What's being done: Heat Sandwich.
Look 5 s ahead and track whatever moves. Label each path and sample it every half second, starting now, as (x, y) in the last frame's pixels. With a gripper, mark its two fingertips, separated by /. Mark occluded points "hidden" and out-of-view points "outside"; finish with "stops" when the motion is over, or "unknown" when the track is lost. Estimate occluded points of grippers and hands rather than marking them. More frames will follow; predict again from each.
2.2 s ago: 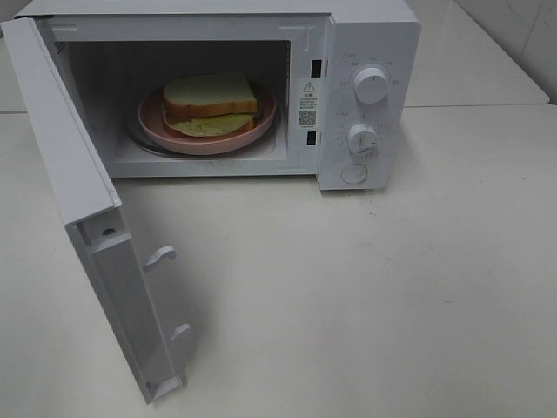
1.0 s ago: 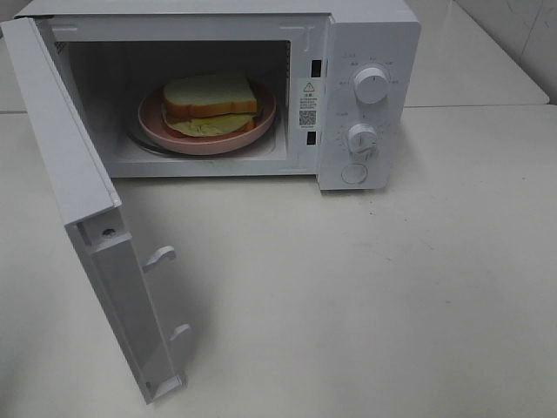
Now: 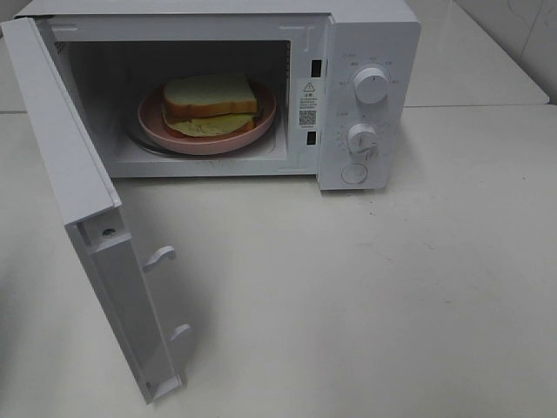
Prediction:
white microwave door: (87, 204) (87, 204) (87, 204) (103, 195) (122, 183) (142, 172) (166, 149) (177, 132) (180, 118) (181, 111) (182, 105)
left gripper: outside outside outside outside outside (86, 123)/(93, 130) (148, 97)/(156, 102) (201, 79)/(209, 82) (235, 66)/(244, 68) (250, 59)/(259, 61) (257, 52)/(266, 54)

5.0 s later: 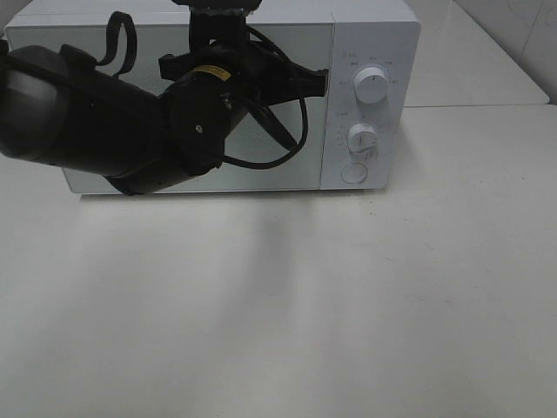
left gripper: (257, 52)/(266, 54) (259, 57)/(269, 60) (259, 91)/(267, 95) (255, 163)/(261, 170) (162, 170)/(168, 173) (47, 161)/(54, 158) outside outside outside outside outside

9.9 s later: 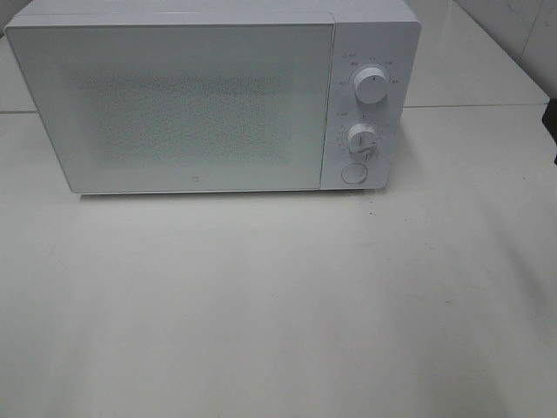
right gripper: (544, 120)/(551, 104) (509, 145)/(516, 133) (456, 165)/(464, 154) (384, 171)/(393, 164) (365, 168)/(374, 164) (364, 169)/(374, 165) (350, 152)/(380, 152) (344, 148)/(382, 147) (337, 143)/(384, 143) (333, 138)/(384, 138) (346, 137)/(379, 138)

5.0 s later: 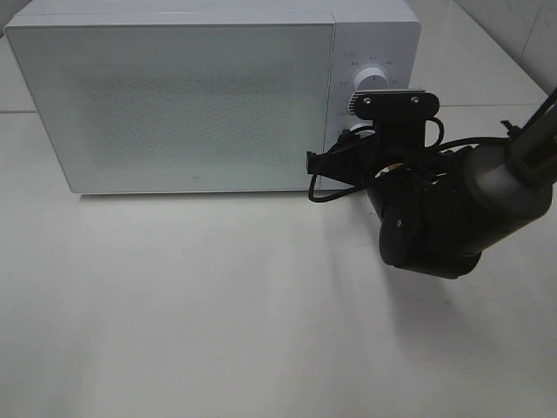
right gripper: (346, 137)/(379, 138) (346, 137)/(378, 138) (348, 132)/(376, 143) (354, 126)/(370, 151) (361, 123)/(362, 153) (364, 123)/(358, 153) (364, 123)/(358, 153) (349, 123)/(337, 190) (340, 132)/(334, 193) (320, 179)/(322, 200) (300, 225)/(311, 206)

